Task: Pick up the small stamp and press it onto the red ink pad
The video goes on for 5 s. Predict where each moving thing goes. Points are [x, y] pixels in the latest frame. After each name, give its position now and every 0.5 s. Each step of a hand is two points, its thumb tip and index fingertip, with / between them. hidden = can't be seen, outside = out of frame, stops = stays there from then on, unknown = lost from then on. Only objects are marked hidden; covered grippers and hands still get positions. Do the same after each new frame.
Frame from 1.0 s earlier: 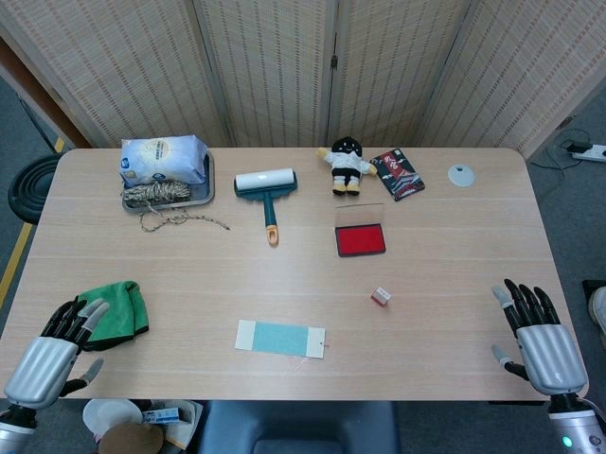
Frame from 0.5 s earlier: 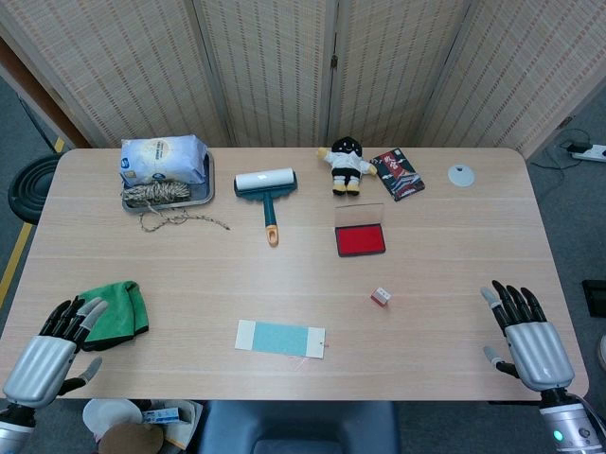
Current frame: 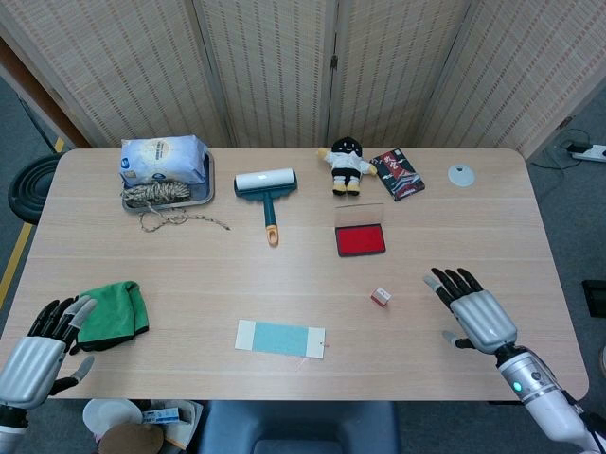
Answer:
small red and white stamp: [381, 297] [381, 297] [381, 297] [381, 297] [381, 297] [381, 297] [381, 297] [381, 297] [382, 298] [383, 294] [385, 281]
left robot hand: [92, 358]/[95, 301] [91, 352]/[92, 296] [86, 351]/[86, 295] [84, 352]/[83, 295] [82, 351]/[81, 294] [81, 350]/[80, 293] [79, 347]/[76, 292] stops
right robot hand: [444, 333]/[425, 277] [416, 317]/[391, 275] [396, 314]/[369, 281] [396, 313]/[369, 280] [399, 312]/[373, 281] [395, 308]/[369, 281] [390, 305]/[367, 280] [389, 303]/[369, 282] [389, 303]/[373, 286] [389, 299]/[375, 282] [392, 287]/[380, 270]

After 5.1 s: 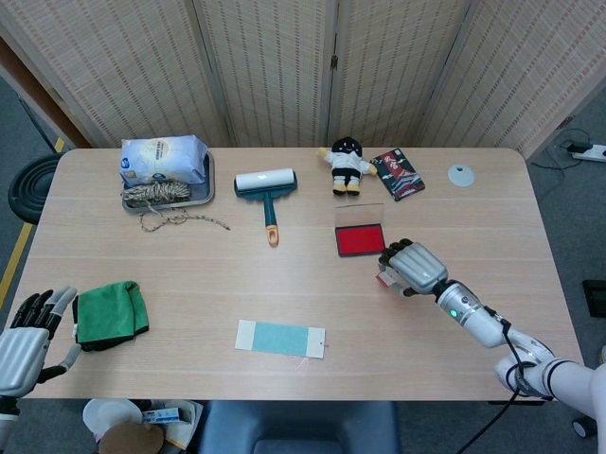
small red and white stamp: [385, 278] [385, 263] [377, 248] [369, 238] [365, 235] [366, 236] [363, 242] [370, 271] [386, 289] [384, 294] [386, 295]
left robot hand: [79, 345]/[75, 289] [79, 346]/[75, 289] [81, 345]/[79, 288] [80, 343]/[78, 286] [76, 340]/[73, 283] [75, 339]/[72, 282] [77, 340]/[73, 284] [72, 342]/[66, 285] [66, 351]/[60, 293] [64, 350]/[56, 292] [62, 351]/[53, 292]
right robot hand: [393, 285]/[381, 268] [391, 270]/[380, 253] [381, 255]/[372, 238] [371, 245]/[364, 228] [367, 242]/[361, 225] [369, 244]/[362, 227] [366, 250]/[358, 233] [374, 277]/[365, 259] [391, 297]/[383, 279] [389, 300]/[380, 282] [390, 302]/[381, 284]

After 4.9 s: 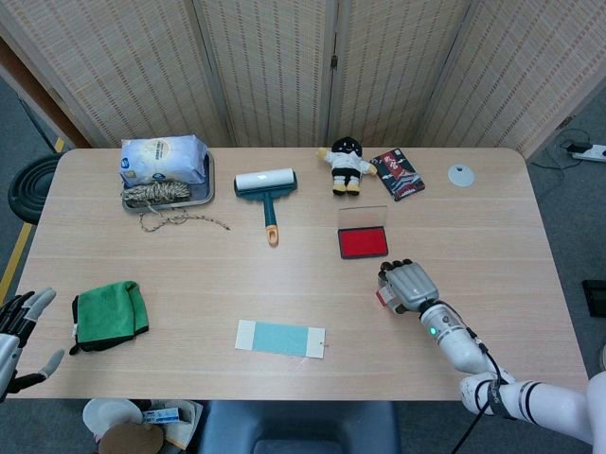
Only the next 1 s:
right robot hand: [390, 302]/[381, 284] [390, 305]/[381, 287] [394, 312]/[371, 262]

